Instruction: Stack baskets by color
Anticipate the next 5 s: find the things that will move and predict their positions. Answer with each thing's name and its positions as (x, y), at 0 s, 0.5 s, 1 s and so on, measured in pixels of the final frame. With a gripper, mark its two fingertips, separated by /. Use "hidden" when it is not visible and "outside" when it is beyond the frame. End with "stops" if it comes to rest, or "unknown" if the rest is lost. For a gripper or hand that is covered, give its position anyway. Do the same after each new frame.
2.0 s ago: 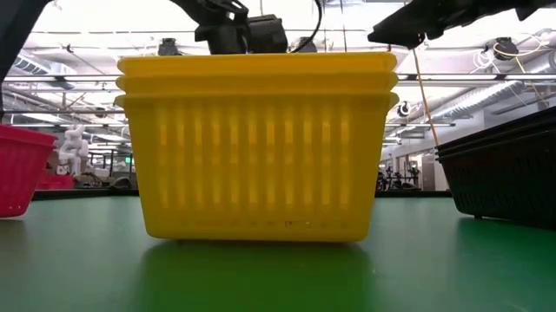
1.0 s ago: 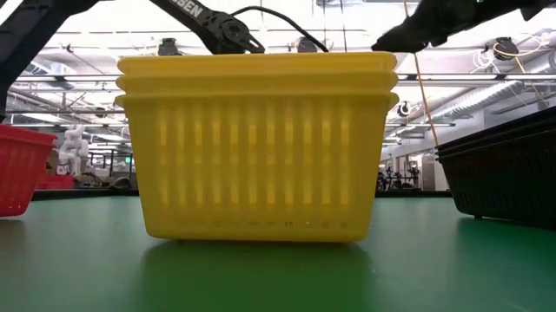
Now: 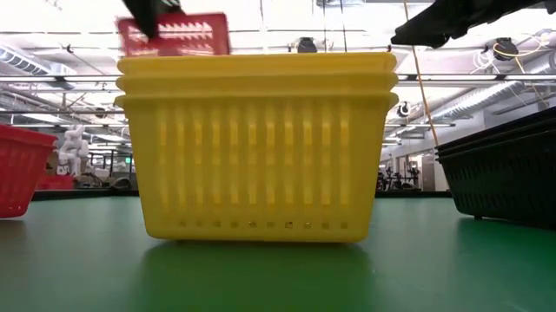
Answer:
pink plastic basket: (175, 50) (119, 58) (62, 66) (26, 85) (23, 120) (21, 149) (23, 156) stops
stack of pink baskets: (10, 171) (10, 171) (10, 171) (13, 171) (18, 172) (23, 172) stops
robot's left gripper: (163, 40)/(162, 39) outside outside outside outside outside outside outside outside (220, 50)/(222, 38) (235, 46)/(237, 36)
robot's right gripper: (393, 32)/(390, 41) (393, 31)/(390, 41) (396, 37)/(392, 48) (396, 37)/(392, 47) (395, 37)/(392, 47) (396, 37)/(392, 47) (396, 37)/(392, 47) (396, 37)/(392, 48) (400, 32)/(394, 45) (402, 72)/(395, 82) (393, 69)/(388, 79)

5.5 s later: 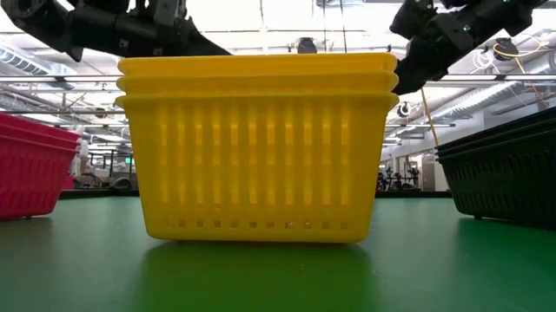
robot's left gripper: (234, 64)/(235, 55) (221, 65)/(222, 56) (203, 62)/(203, 62) (170, 56)/(170, 56) (164, 55)/(164, 55) (153, 59)/(153, 59) (147, 64)/(147, 64) (148, 89)/(148, 89) stops
robot's right gripper: (376, 88)/(372, 96) (377, 77)/(374, 87) (397, 70)/(393, 82) (403, 61)/(402, 65) (419, 65)/(419, 65) (445, 62)/(445, 62) (445, 64)/(445, 64) (452, 72)/(452, 72) (452, 73)/(452, 73) (451, 67)/(451, 67) (451, 66)/(451, 66)

